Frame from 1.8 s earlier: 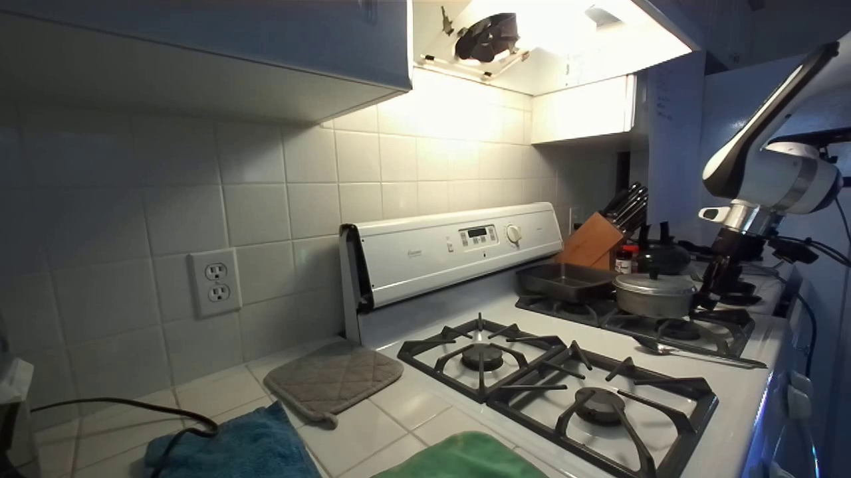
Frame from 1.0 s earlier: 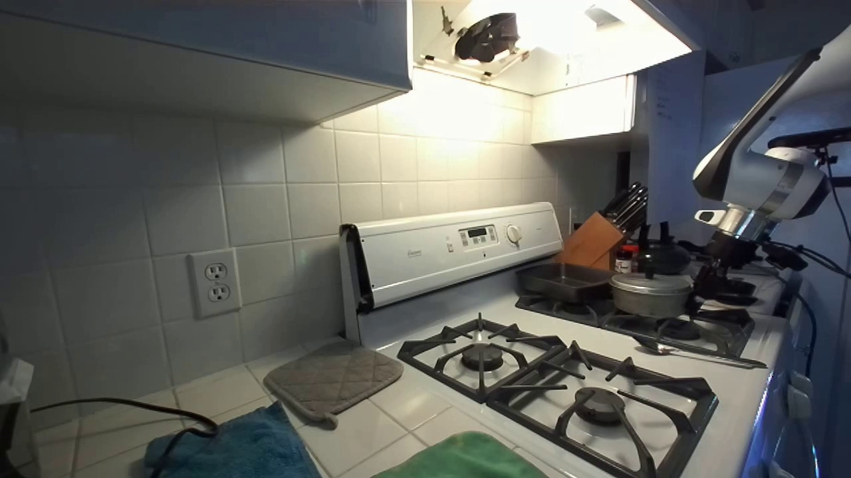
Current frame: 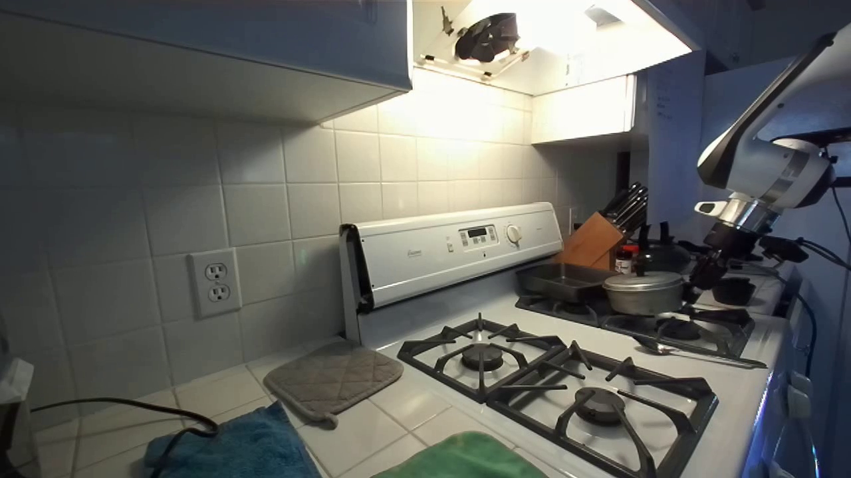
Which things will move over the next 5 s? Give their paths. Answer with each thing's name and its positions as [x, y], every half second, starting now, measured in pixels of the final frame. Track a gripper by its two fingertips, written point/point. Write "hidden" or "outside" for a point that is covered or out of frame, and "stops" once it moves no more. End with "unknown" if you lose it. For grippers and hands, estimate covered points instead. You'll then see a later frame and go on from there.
silver pot with lid: [646, 292] [646, 290] [648, 287] [651, 279] [647, 267] [631, 262] [616, 257] [601, 254] [589, 263] [579, 270] [577, 273]
gripper: [687, 300]/[690, 303] [688, 295]/[690, 298] [689, 292]/[692, 295] [695, 283]/[698, 285] [688, 271]/[691, 273] [674, 255]/[677, 257] [657, 250]/[658, 252] [636, 257]/[636, 259] [620, 263]/[619, 265] [611, 272]/[610, 274] [606, 274]/[605, 277]

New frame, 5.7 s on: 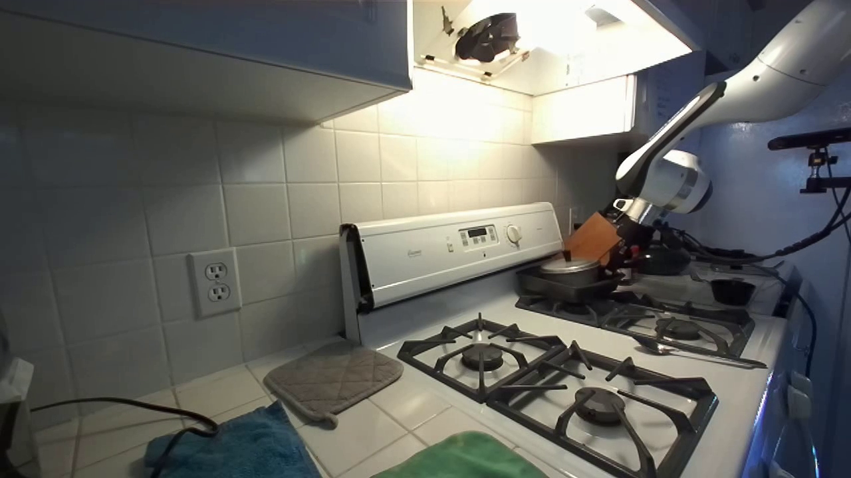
gripper: [606, 280]/[604, 283] [607, 284]/[605, 287] [608, 279]/[605, 285] [608, 269]/[603, 276] [607, 256]/[604, 262] [615, 259]/[622, 266] [613, 271]/[630, 282] [613, 275]/[632, 288] [611, 279]/[630, 294] [607, 280]/[625, 297] [605, 285]/[622, 303]

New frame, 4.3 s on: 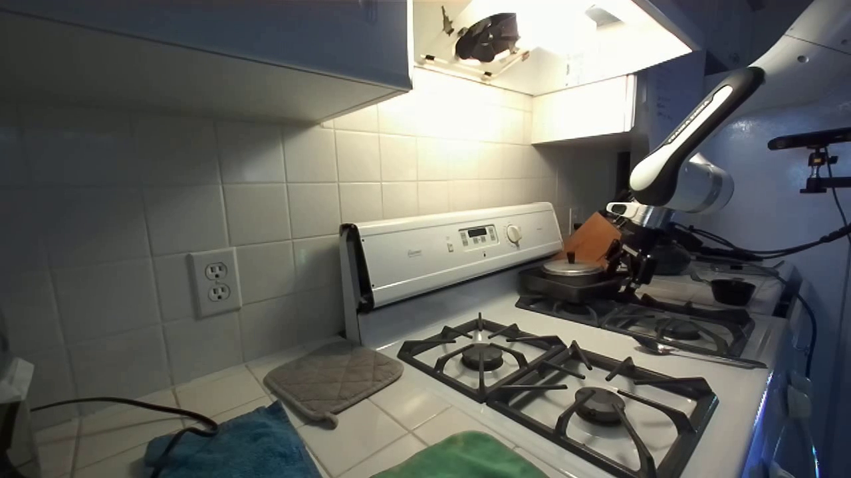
silver pot with lid: [576, 278] [576, 278] [577, 278] [583, 278] [592, 278] [595, 279] [600, 279] [605, 279] [626, 279] [640, 277] [647, 277]
dark square baking pan: [570, 283] [571, 283] [572, 283] [580, 284] [589, 287] [593, 288] [599, 287] [605, 286] [629, 285] [643, 285] [648, 284]
gripper: [609, 281]/[627, 296] [605, 283]/[622, 300] [607, 286]/[625, 303] [619, 286]/[636, 302] [629, 290]/[644, 305] [633, 294]/[643, 305] [634, 295]/[643, 306] [635, 298]/[638, 302] [644, 302]/[644, 302] [650, 302]/[650, 303] [652, 302]/[652, 302]

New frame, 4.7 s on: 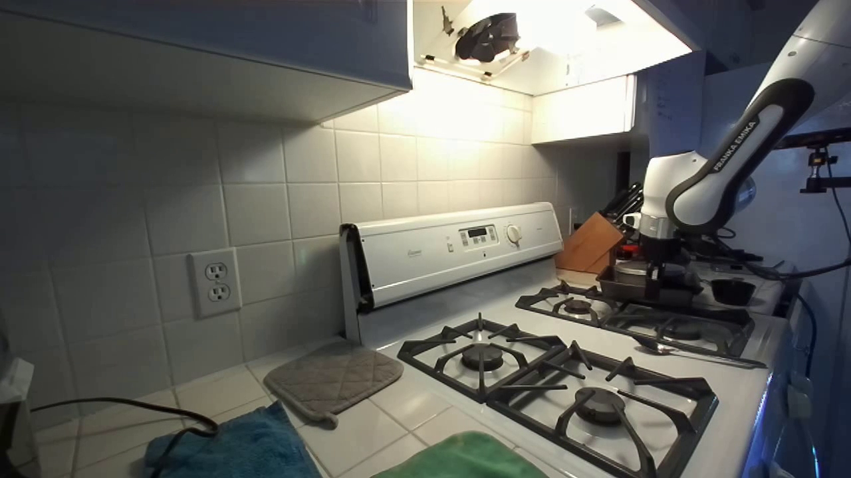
silver pot with lid: [644, 276] [648, 277] [652, 278] [656, 279] [659, 279] [662, 278] [664, 278] [665, 278] [669, 276] stops
dark square baking pan: [646, 284] [650, 285] [653, 285] [656, 285] [659, 285] [662, 285] [663, 284] [664, 284] [667, 282] stops
small black bowl: [731, 291] [732, 291] [732, 291] [735, 291] [739, 292] [743, 292] [748, 293] stops
gripper: [651, 302]/[651, 303] [653, 301]/[653, 302] [655, 301]/[655, 302] [659, 301]/[659, 301] [661, 300]/[661, 301] [662, 298]/[662, 298] [663, 296]/[663, 297] [663, 296]/[663, 296] [667, 294]/[666, 295] stops

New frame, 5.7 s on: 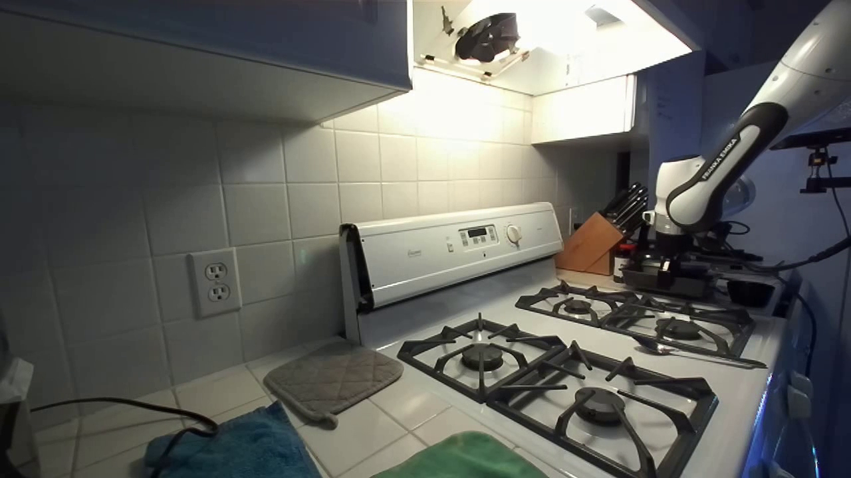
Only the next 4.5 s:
gripper: [668, 291]/[668, 291] [669, 291]/[669, 292] [672, 292]/[672, 292] [670, 291]/[667, 294] [666, 283]/[660, 292] [661, 275]/[650, 288] [651, 267]/[640, 279] [656, 251]/[643, 261] [665, 245]/[652, 254] [674, 247]/[661, 257]

